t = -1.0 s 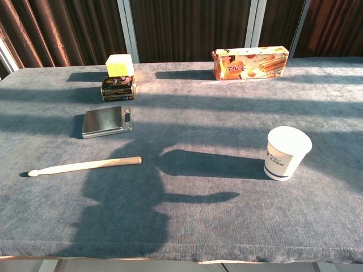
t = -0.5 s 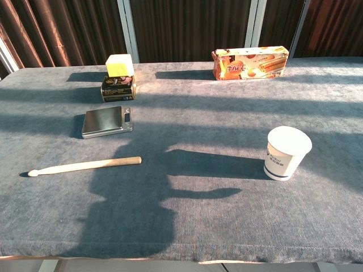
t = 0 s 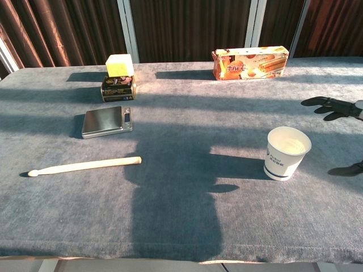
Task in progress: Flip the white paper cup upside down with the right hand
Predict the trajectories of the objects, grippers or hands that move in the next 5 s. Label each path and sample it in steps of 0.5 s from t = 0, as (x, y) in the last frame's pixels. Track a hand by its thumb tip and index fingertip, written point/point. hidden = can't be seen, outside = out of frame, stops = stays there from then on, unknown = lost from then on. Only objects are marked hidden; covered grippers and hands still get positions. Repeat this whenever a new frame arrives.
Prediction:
white paper cup: (286, 154) (286, 154) (294, 141) (308, 128) (308, 142) (299, 150) (300, 141) (302, 125) (297, 121) (288, 132) (286, 138)
right robot hand: (329, 172)/(302, 103) (290, 170)/(268, 120) (293, 156)/(282, 122) (309, 146)/(295, 115) (317, 160)/(289, 125) (314, 161)/(280, 114) (315, 151)/(298, 125) (313, 131)/(296, 114) (306, 121)/(285, 117) (304, 126)/(271, 115) (323, 128)/(276, 84)

